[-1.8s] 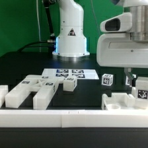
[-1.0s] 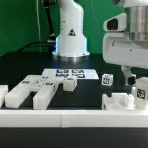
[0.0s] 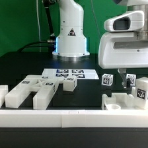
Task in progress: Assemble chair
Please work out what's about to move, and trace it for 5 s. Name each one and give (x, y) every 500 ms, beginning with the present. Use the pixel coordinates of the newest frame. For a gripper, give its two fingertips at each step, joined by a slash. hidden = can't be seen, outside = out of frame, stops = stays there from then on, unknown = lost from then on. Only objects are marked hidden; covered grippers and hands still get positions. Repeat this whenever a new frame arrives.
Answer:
gripper: (131, 87)/outside (134, 88)/outside (139, 88)/outside (139, 88)/outside (138, 87)/outside (139, 86)/outside (134, 86)/outside (130, 86)/outside (130, 88)/outside (132, 89)/outside (136, 89)/outside

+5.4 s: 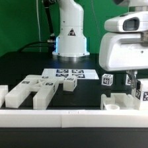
gripper: (139, 88)/outside (138, 88)/outside (139, 87)/outside (140, 87)/outside (137, 86)/outside (133, 85)/outside (132, 87)/outside (133, 89)/outside (138, 89)/outside (139, 88)/outside (138, 87)/outside

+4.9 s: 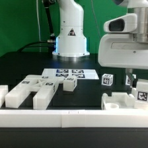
white chair leg: (142, 95) (143, 95) (143, 95) (143, 95) (143, 95) (143, 95) (143, 95) (142, 95) (137, 95) (133, 94) (133, 94)
white chair seat: (126, 105) (127, 105) (127, 105) (127, 105) (127, 105) (127, 105) (126, 105) (125, 105) (121, 104) (117, 104) (117, 104)
gripper: (138, 88)/outside (140, 87)/outside (134, 86)/outside (131, 87)/outside (131, 89)/outside (133, 90)/outside (138, 89)/outside (138, 89)/outside (132, 88)/(146, 89) (127, 87)/(142, 89) (119, 76)/outside

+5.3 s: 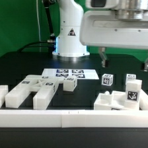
gripper: (107, 67)/(138, 70) (108, 68)/(138, 70) (85, 62)/(111, 63) (83, 63)/(109, 65) (66, 67)/(89, 69) (64, 68)/(87, 70) (55, 71)/(77, 72) (55, 70)/(77, 72) (58, 73)/(80, 75) (62, 74)/(84, 76) (64, 78)/(86, 80)

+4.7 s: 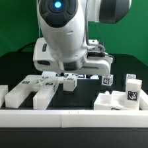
white chair leg: (71, 83) (71, 83) (71, 83) (71, 83) (71, 83) (72, 83) (72, 82) (75, 71) (78, 59) (78, 62) (80, 66)
gripper: (64, 76)/(86, 77) (64, 79)/(85, 80) (63, 80)/(84, 81) (63, 81)/(84, 82) (63, 83)/(84, 84) (66, 83)/(79, 84) (67, 83)/(76, 84) (70, 70)/(80, 71) (73, 60)/(84, 61) (72, 60)/(83, 60) (74, 62)/(86, 63)

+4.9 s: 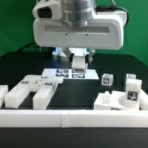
white chair leg: (80, 65) (85, 69) (94, 71) (101, 73) (102, 75) (102, 77) (103, 83) (103, 84) (103, 86) (102, 89) (101, 89)
gripper: (74, 62)/(85, 62) (80, 62)/(93, 62) (83, 64)/(96, 65) (94, 64)/(107, 64) (97, 64)/(110, 65) (96, 68)/(109, 69) (97, 73)/(110, 74) (97, 74)/(110, 75) (97, 78)/(110, 79) (96, 80)/(109, 81) (96, 80)/(109, 81)

